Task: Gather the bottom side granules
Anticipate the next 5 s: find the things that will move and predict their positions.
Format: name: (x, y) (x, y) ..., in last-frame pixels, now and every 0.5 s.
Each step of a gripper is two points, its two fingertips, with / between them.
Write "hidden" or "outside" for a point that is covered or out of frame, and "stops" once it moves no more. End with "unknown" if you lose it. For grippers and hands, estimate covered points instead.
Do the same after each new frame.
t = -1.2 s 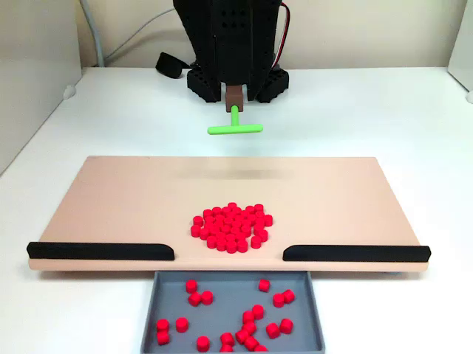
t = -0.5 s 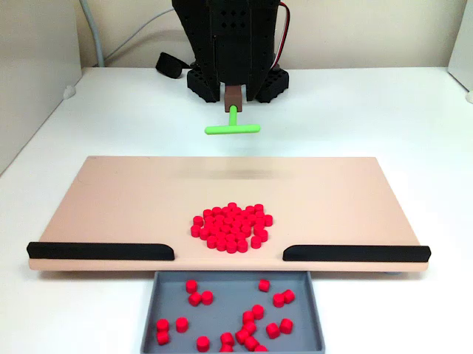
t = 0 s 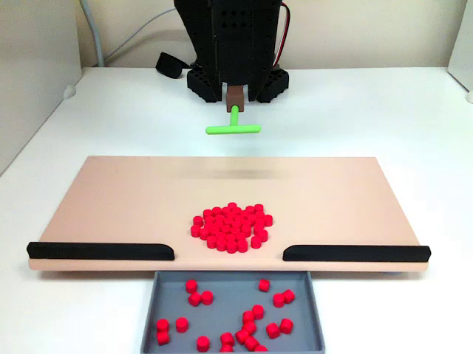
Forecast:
green T-shaped scraper with brown handle: (234, 114) (228, 114) (231, 130) (238, 156) (241, 172) (241, 182) (239, 187) (238, 190) (236, 186) (234, 183) (232, 169)
pile of red granules: (232, 227) (232, 227) (232, 227) (232, 227) (232, 227) (232, 227) (232, 228) (233, 229) (233, 232) (232, 235) (232, 237)
black robot gripper: (222, 100)/(248, 100) (215, 100)/(242, 100) (219, 115)/(245, 115) (226, 140)/(252, 140) (229, 154)/(255, 154) (228, 164)/(253, 164) (225, 170)/(252, 170) (225, 173)/(251, 173) (224, 169)/(250, 170) (223, 166)/(250, 167) (222, 153)/(249, 153)

